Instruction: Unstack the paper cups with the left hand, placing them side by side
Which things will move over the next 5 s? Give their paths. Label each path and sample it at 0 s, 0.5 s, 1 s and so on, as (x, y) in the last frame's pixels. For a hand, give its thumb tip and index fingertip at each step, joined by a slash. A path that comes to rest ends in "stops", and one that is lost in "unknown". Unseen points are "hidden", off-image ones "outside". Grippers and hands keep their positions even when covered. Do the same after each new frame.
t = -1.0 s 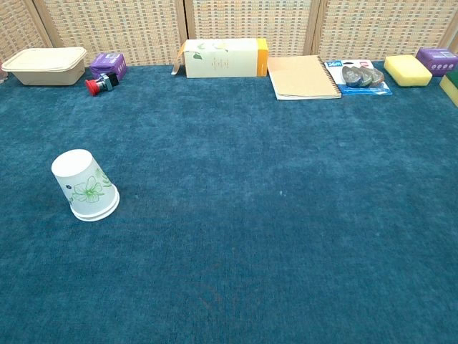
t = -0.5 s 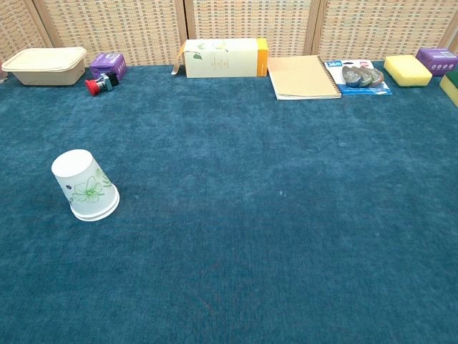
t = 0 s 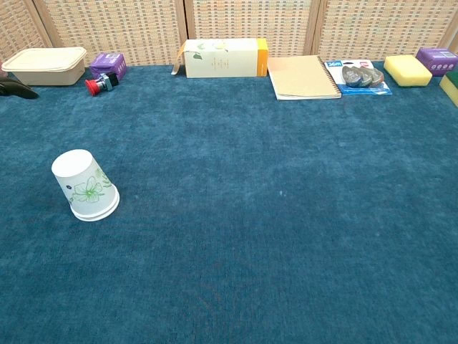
paper cup with green flower: (85, 184) (85, 184) (85, 184) (85, 184) (84, 181) (75, 166) (52, 124) (21, 121) (32, 164) (45, 168) (47, 171)
paper cup with blue flower: (87, 188) (87, 188) (87, 188) (87, 188) (88, 187) (89, 185) (90, 184) (90, 184) (90, 184) (97, 184) (97, 184)
left robot hand: (0, 173)/(37, 96) (52, 191)/(102, 114) (62, 189)/(99, 141) (64, 188)/(95, 149) (63, 181)/(88, 149) (53, 166)/(78, 132) (19, 122)/(46, 83) (0, 118)/(11, 80) (4, 163)/(28, 130) (26, 166)/(48, 135) (26, 169)/(50, 138)

